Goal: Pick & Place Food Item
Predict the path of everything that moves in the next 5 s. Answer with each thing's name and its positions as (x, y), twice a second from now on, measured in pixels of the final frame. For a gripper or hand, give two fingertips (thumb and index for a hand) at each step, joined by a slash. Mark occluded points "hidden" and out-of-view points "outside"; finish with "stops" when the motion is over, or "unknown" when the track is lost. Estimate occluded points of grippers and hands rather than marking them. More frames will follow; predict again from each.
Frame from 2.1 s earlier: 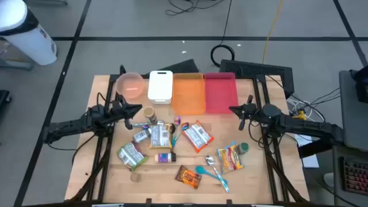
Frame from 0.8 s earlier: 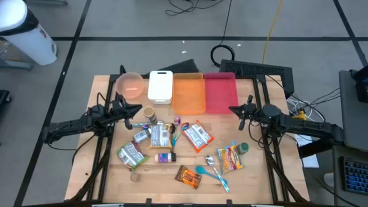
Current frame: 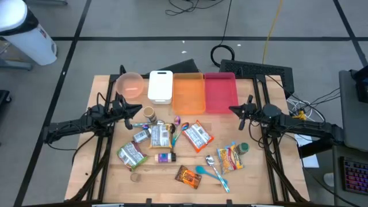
robot's left gripper: (143, 105)/(143, 107) (143, 105)/(143, 107) (141, 102)/(142, 104) (139, 100)/(140, 101) (140, 100)/(141, 104) (143, 95)/(148, 103) (152, 102)/(156, 111) (151, 104)/(155, 113) (151, 104)/(157, 114) (146, 103)/(152, 114) (147, 106)/(153, 117)
robot's right gripper: (228, 109)/(228, 108) (228, 108)/(228, 108) (228, 108)/(228, 108) (226, 110)/(226, 110) (223, 109)/(223, 108) (213, 120)/(214, 112) (208, 128)/(209, 117) stops

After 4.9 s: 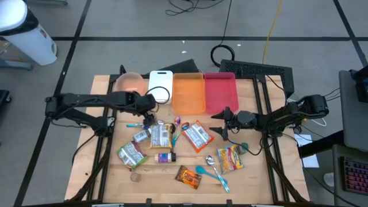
spice jar with tan lid: (151, 116) (147, 118) (145, 119) (145, 120) (147, 120) (147, 120) (147, 120) (147, 119) (147, 116) (145, 118) (143, 120)
metal spoon with teal handle: (146, 124) (144, 130) stops
robot's left gripper: (147, 107)/(153, 117) (147, 108)/(152, 118) (147, 109)/(151, 118) (141, 111)/(145, 121) (141, 114)/(149, 120) (139, 118)/(150, 119) (140, 121)/(150, 123) (140, 120)/(150, 122) (141, 117)/(151, 118) (139, 120)/(149, 123) (134, 122)/(143, 127)

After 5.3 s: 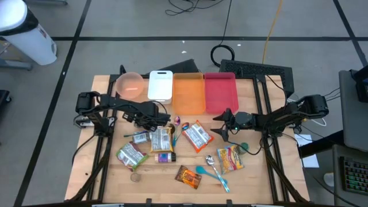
spice jar with tan lid: (141, 121) (142, 120) (143, 120) (143, 120) (143, 120) (143, 120) (143, 120) (143, 118) (146, 113) (157, 106) (167, 109)
robot's left gripper: (130, 120)/(140, 125) (135, 116)/(145, 120) (138, 120)/(148, 123) (138, 121)/(148, 123) (138, 121)/(148, 124) (137, 122)/(147, 125) (138, 122)/(147, 125) (135, 119)/(144, 122) (139, 113)/(148, 117) (157, 101)/(162, 111) (169, 106)/(172, 116)
robot's right gripper: (210, 129)/(212, 120) (210, 129)/(213, 120) (210, 130)/(212, 120) (210, 130)/(212, 120) (210, 130)/(212, 120) (210, 130)/(213, 120) (210, 130)/(213, 120) (210, 129)/(213, 120) (209, 128)/(211, 118) (208, 117)/(210, 107) (195, 113)/(196, 100)

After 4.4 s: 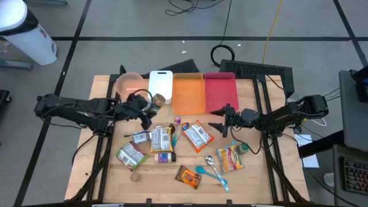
spice jar with tan lid: (155, 105) (165, 108) (175, 111) (175, 110) (175, 109) (176, 108) (178, 107) stops
robot's left gripper: (153, 103)/(158, 113) (167, 104)/(170, 114) (172, 107)/(174, 117) (172, 105)/(174, 116) (172, 105)/(174, 116) (171, 106)/(174, 116) (175, 106)/(177, 116) (174, 104)/(177, 115) (174, 104)/(176, 114) (174, 102)/(178, 114) (175, 101)/(178, 112)
robot's right gripper: (208, 122)/(210, 112) (197, 114)/(197, 102) (193, 108)/(193, 94) (188, 113)/(186, 100) (181, 112)/(180, 99) (178, 109)/(178, 96) (180, 108)/(181, 95) (182, 109)/(183, 97) stops

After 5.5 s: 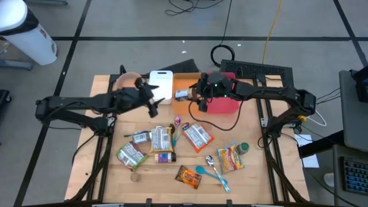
spice jar with tan lid: (185, 95) (193, 77) (200, 80) (205, 83) (207, 77) (210, 74) (211, 74) (211, 75) stops
human hand: outside outside outside outside outside (228, 195)/(235, 187) (231, 194)/(237, 185) (229, 193)/(236, 184) (228, 191)/(234, 183) (227, 188)/(233, 180) (226, 186)/(231, 178)
robot's left gripper: (159, 86)/(164, 97) (142, 83)/(149, 93) (149, 99)/(154, 107) (163, 105)/(166, 113) (166, 102)/(170, 111) stops
robot's right gripper: (189, 96)/(190, 86) (195, 82)/(198, 71) (201, 84)/(205, 74) (207, 87)/(211, 78) (207, 79)/(210, 70) (210, 77)/(212, 69) (214, 78)/(215, 69) (214, 81)/(216, 73) (212, 80)/(214, 71) stops

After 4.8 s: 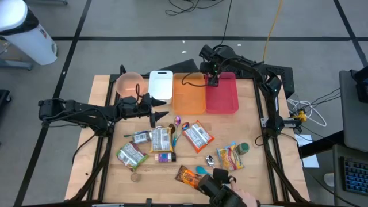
human hand: (226, 187)/(232, 179) (225, 186)/(231, 178) (224, 186)/(229, 178) (223, 185)/(228, 177) (223, 184)/(229, 176) (224, 185)/(230, 177) (225, 186)/(232, 178) (228, 196)/(235, 188) outside outside outside
robot's left gripper: (167, 103)/(169, 112) (167, 103)/(169, 112) (167, 103)/(169, 112) (167, 103)/(169, 112) (167, 103)/(169, 113) (167, 105)/(169, 114) (167, 105)/(169, 114) (167, 104)/(169, 114) (167, 104)/(169, 113) (168, 113)/(170, 121) (168, 122)/(169, 131)
robot's right gripper: (212, 81)/(213, 73) (211, 80)/(213, 72) (210, 81)/(211, 73) (209, 80)/(210, 72) (209, 80)/(211, 71) (209, 80)/(211, 70) (214, 79)/(215, 69) (209, 75)/(211, 64) (199, 98)/(201, 88) (198, 132)/(194, 121) (199, 142)/(195, 129)

